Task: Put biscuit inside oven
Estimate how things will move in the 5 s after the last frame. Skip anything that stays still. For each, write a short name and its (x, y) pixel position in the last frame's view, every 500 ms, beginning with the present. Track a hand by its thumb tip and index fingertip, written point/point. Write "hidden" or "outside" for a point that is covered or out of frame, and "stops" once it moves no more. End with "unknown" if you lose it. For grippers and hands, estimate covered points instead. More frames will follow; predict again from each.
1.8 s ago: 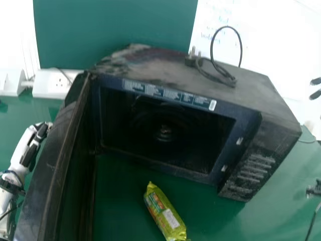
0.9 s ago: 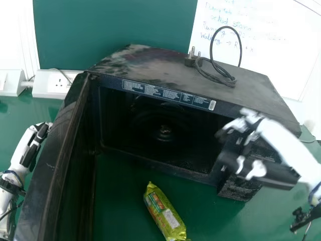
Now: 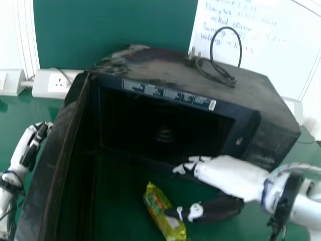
yellow-green biscuit packet: (165, 213) (165, 213) (165, 213) (165, 213) (165, 213) (165, 213) (164, 213) (163, 213) (161, 214) (161, 213) (161, 206)
left robot hand: (46, 125)/(53, 126) (47, 123)/(54, 125) (48, 122)/(55, 124) (48, 121)/(55, 123) (49, 120)/(56, 122) (50, 118)/(57, 121) stops
right robot hand: (165, 212)/(174, 172) (170, 209)/(185, 172) (172, 207)/(192, 174) (164, 212)/(185, 184) (156, 218)/(178, 193) (151, 219)/(174, 198) (149, 221)/(172, 199) (147, 224)/(169, 201) (145, 224)/(167, 200) (146, 220)/(166, 197) (147, 212)/(166, 191)

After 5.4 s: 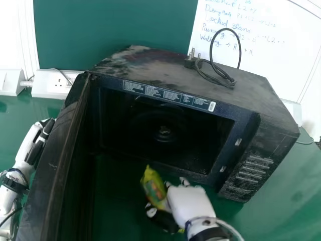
yellow-green biscuit packet: (161, 200) (161, 168) (154, 152) (146, 137) (145, 127) (153, 124) (164, 120) (158, 125) (152, 129) stops
right robot hand: (146, 206)/(166, 185) (145, 172)/(168, 151) (139, 157)/(159, 137) (132, 142)/(151, 122) (132, 132)/(149, 113) (142, 129)/(157, 110) (153, 126)/(168, 107) (151, 125)/(167, 107) (149, 125)/(166, 106) (151, 128)/(169, 108) (156, 135)/(174, 110)

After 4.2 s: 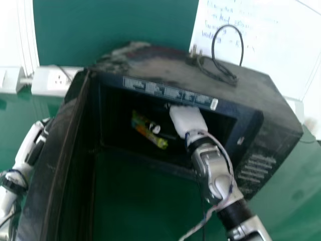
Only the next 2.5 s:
black microwave oven door: (63, 172) (63, 172) (63, 172) (63, 172) (103, 167) (143, 162)
left robot hand: (52, 119)/(59, 122) (52, 119)/(59, 121) (52, 119)/(59, 121) (52, 119)/(59, 121) (64, 130)/(74, 130) (76, 141)/(88, 140)
right robot hand: (148, 125)/(166, 106) (153, 131)/(171, 109) (158, 138)/(176, 111) (163, 144)/(181, 114) outside outside

